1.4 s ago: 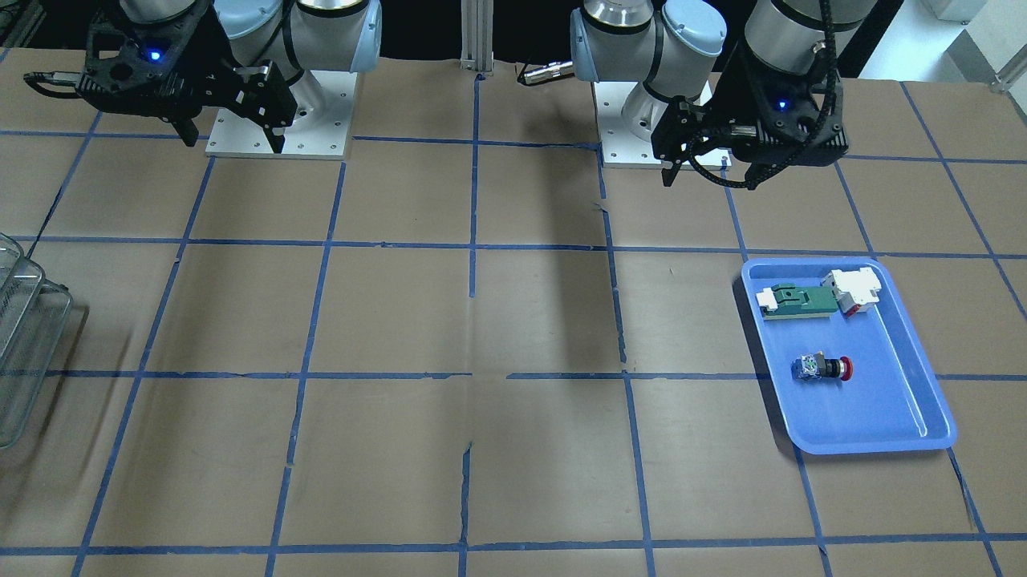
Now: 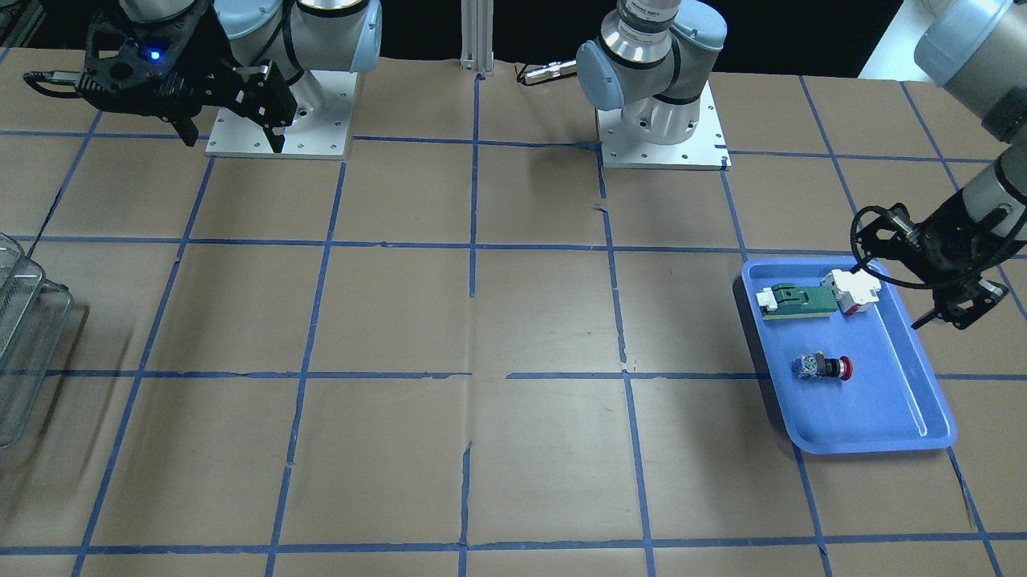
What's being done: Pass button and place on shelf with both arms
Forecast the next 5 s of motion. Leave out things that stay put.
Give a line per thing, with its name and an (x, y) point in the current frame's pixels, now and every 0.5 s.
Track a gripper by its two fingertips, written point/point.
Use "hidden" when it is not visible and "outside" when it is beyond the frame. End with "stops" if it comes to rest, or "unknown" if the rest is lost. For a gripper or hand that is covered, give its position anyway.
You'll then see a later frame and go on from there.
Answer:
red-capped push button: (823, 367) (823, 367) (823, 367) (818, 367) (797, 366) (777, 365) (725, 358) (589, 338) (473, 308) (388, 272) (354, 233)
robot's left gripper: (910, 320)/(853, 271) (898, 357)/(870, 300) (861, 390)/(846, 336) (846, 394)/(834, 344) (836, 383)/(831, 359) (831, 378)/(825, 354) (746, 384)/(742, 358) (604, 368)/(602, 339) (484, 329)/(485, 300) (393, 298)/(395, 268) (351, 250)/(354, 222)
robot's right gripper: (277, 149)/(198, 142) (278, 149)/(198, 142) (277, 149)/(198, 142) (277, 149)/(198, 142) (277, 148)/(198, 142) (279, 148)/(198, 146) (294, 166)/(214, 192) (287, 178)/(218, 231) (248, 186)/(197, 251) (264, 183)/(229, 247) (295, 183)/(263, 249)

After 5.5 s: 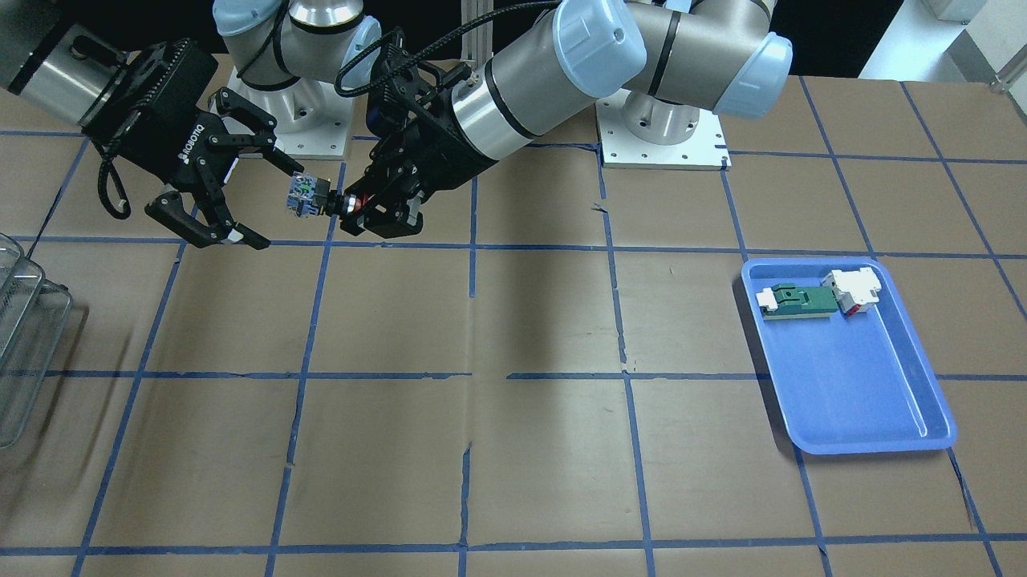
red-capped push button: (323, 199) (323, 191) (321, 188) (320, 185) (321, 180) (324, 174) (328, 168) (308, 166) (279, 166) (250, 165) hidden
robot's left gripper: (346, 222)/(349, 194) (345, 220)/(348, 192) (345, 218)/(348, 190) (344, 216)/(347, 188) (344, 214)/(347, 187) (346, 209)/(349, 181) (349, 201)/(352, 174) (350, 196)/(353, 167) (378, 214)/(375, 154) (472, 211)/(446, 155) (620, 209)/(561, 162)
robot's right gripper: (302, 173)/(271, 240) (310, 148)/(281, 212) (313, 145)/(287, 207) (328, 143)/(307, 205) (333, 144)/(315, 200) (333, 159)/(323, 192) (332, 162)/(323, 189) (327, 163)/(318, 190) (321, 155)/(312, 183) (250, 151)/(236, 179) (101, 159)/(73, 186)

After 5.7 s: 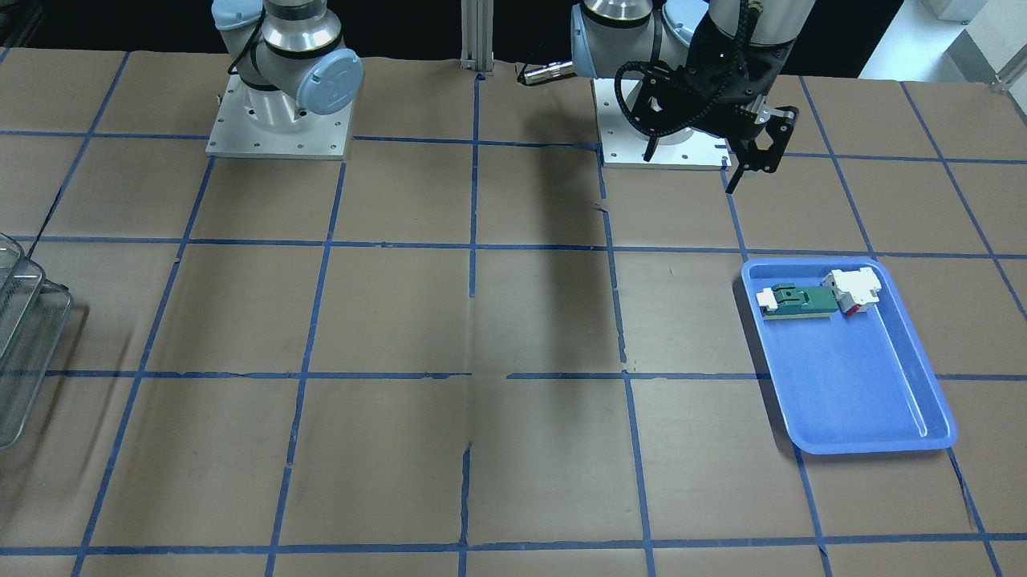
robot's left gripper: (724, 189)/(650, 160) (737, 183)/(659, 179) (720, 190)/(645, 191) (715, 193)/(639, 194) (714, 191)/(638, 192) (713, 191)/(638, 191) (712, 190)/(637, 190) (712, 191)/(637, 190) (713, 189)/(638, 189) stops
robot's right gripper: outside outside outside outside outside outside (2, 188)/outside (167, 205)/(94, 188) (276, 171)/(198, 157) (310, 141)/(235, 136) (305, 132)/(229, 131)

